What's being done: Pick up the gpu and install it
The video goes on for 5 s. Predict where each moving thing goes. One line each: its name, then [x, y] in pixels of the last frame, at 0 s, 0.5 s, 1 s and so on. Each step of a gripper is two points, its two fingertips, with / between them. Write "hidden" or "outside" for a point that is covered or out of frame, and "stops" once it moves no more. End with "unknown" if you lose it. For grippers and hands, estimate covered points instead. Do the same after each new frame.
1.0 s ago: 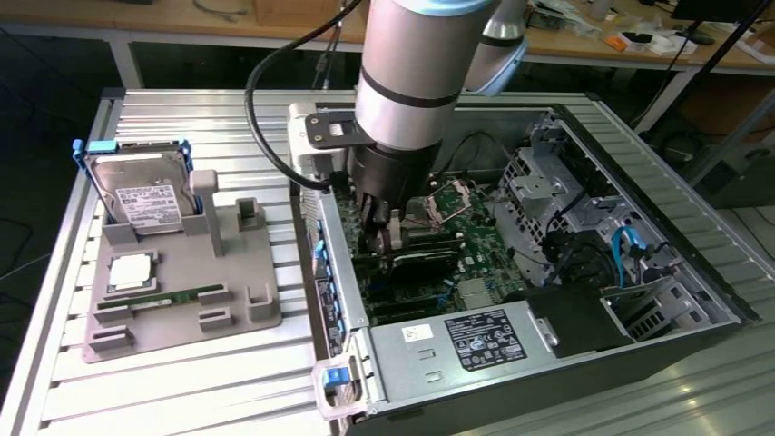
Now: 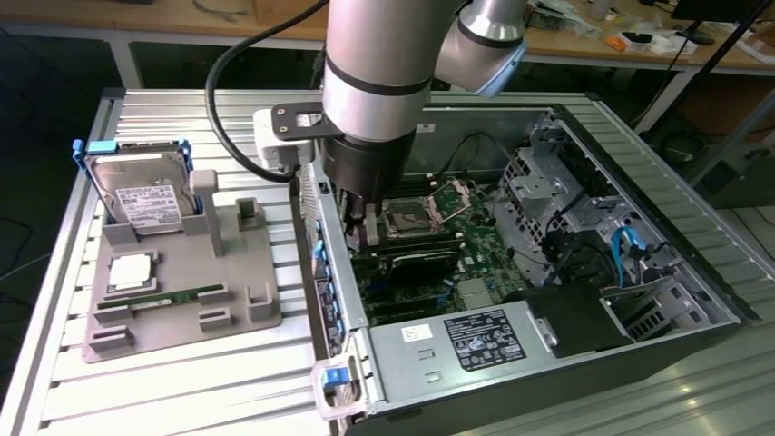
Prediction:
gripper: [347, 244]/[347, 245] [347, 245]/[347, 245] [346, 247]/[346, 248] [346, 248]/[346, 248] [347, 244]/[348, 244] [348, 240]/[348, 241] [355, 239]/[355, 240] [372, 238]/[372, 238] [385, 236]/[385, 237] [392, 236]/[392, 236] [398, 235]/[398, 235]

